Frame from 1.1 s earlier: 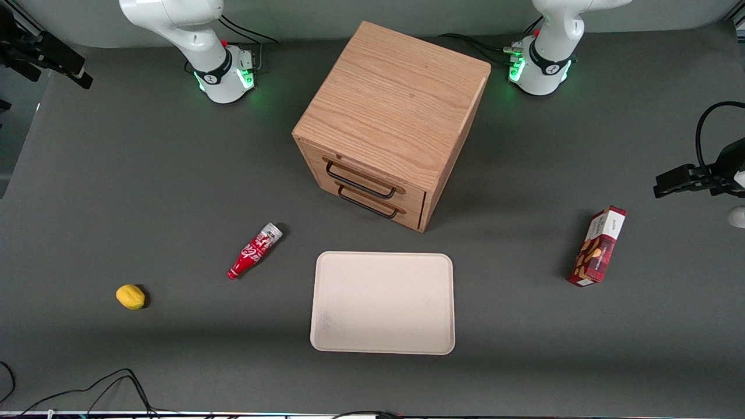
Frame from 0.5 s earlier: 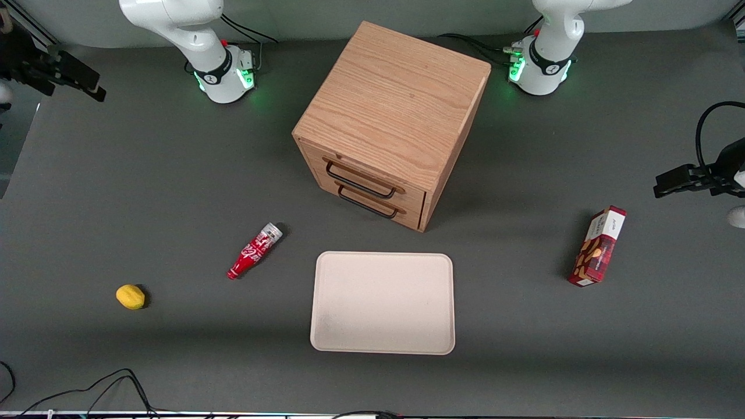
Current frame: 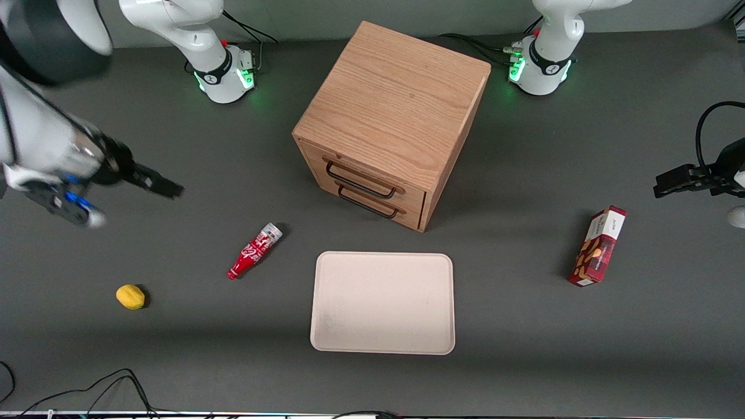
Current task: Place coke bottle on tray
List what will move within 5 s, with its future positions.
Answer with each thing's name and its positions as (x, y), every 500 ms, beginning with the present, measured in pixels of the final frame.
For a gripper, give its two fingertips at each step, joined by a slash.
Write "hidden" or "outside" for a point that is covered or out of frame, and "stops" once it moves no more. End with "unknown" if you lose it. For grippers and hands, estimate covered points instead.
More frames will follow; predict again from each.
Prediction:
red coke bottle: (255, 250) (255, 250) (255, 250) (254, 250) (251, 251) (272, 261) (317, 279) (332, 291) (334, 294) stops
gripper: (145, 172)/(180, 190) (232, 223)/(254, 246) (243, 233)/(264, 254) (253, 241)/(266, 254) (250, 244)/(263, 256) (235, 236)/(255, 242) (311, 273)/(330, 275) (327, 286)/(344, 288) (323, 290)/(346, 294) (315, 293)/(345, 298) (200, 227)/(243, 234)

